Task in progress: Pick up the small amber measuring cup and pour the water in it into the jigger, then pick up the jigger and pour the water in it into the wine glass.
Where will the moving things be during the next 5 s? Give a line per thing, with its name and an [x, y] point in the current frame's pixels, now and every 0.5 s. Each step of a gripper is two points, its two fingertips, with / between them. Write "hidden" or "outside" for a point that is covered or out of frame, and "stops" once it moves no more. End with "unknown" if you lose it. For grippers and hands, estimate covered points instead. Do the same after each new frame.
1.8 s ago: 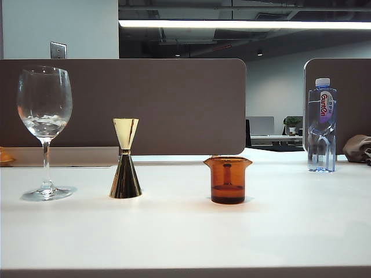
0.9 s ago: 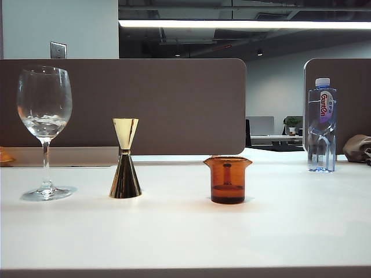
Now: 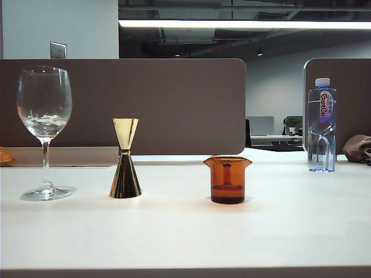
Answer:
robot's right gripper: outside outside outside outside outside outside outside outside outside [363, 20]/[370, 20] [316, 69]/[323, 71]

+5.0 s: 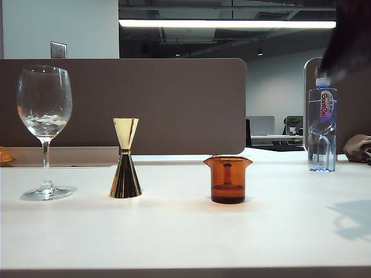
small amber measuring cup: [227, 180] [227, 180] [227, 180] [227, 180] [227, 180] [227, 180] [227, 180] [227, 180] [229, 179] [236, 178] [241, 177]
robot's right gripper: [316, 69]/[323, 71] [272, 142]/[277, 145] [272, 158]/[277, 158] [254, 176]/[270, 176] [243, 178]/[268, 182] [222, 178]/[263, 181] [198, 172]/[246, 179] [200, 180]/[248, 186] [193, 174]/[239, 180] [201, 181]/[247, 186] [216, 183]/[246, 187]

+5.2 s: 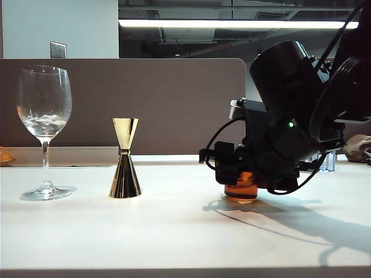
small amber measuring cup: [242, 176] [245, 176] [238, 145] [213, 118] [189, 91] [173, 81] [170, 83] [168, 81] [164, 83] [162, 91] [161, 100]
robot's right gripper: [218, 182]/[245, 185] [221, 182]/[246, 186] [226, 145]/[252, 147] [218, 117]/[242, 118] [181, 77]/[203, 80] [151, 95]/[174, 95] [148, 92]/[170, 90] [148, 92]/[170, 90] [144, 88]/[166, 86] [136, 102]/[157, 97] [141, 111]/[160, 103]

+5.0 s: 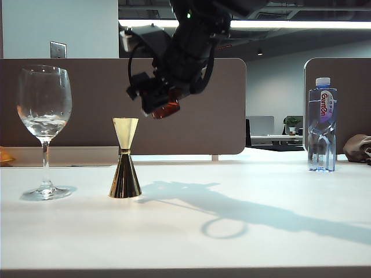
small amber measuring cup: [161, 100] [162, 100] [158, 94] [151, 87] [150, 84] [150, 82] [149, 81] [148, 80] [148, 78] [148, 78] [152, 82]
robot's right gripper: [141, 109]/[160, 102] [146, 112]/[162, 100] [142, 106]/[157, 94] [135, 101]/[148, 86] [136, 98]/[146, 81] [137, 98]/[144, 79] [138, 98]/[143, 78] [139, 96]/[142, 75] [139, 94]/[141, 72] stops

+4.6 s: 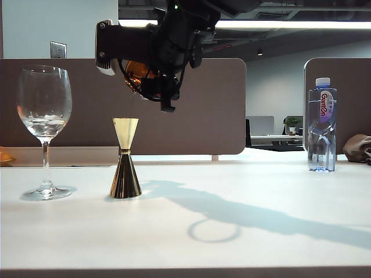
small amber measuring cup: [148, 77] [153, 84] [167, 85] [194, 81] [231, 87] [243, 137] [241, 172] [240, 177] stops
robot's right gripper: [140, 94]/[140, 72] [140, 94]/[147, 75] [151, 97]/[170, 90] [174, 79]/[193, 78] [205, 95]/[228, 97] [219, 151]/[243, 154] [217, 178]/[241, 181] [216, 181]/[240, 184] [208, 186]/[251, 190] [215, 172]/[260, 177] [251, 149]/[302, 154]

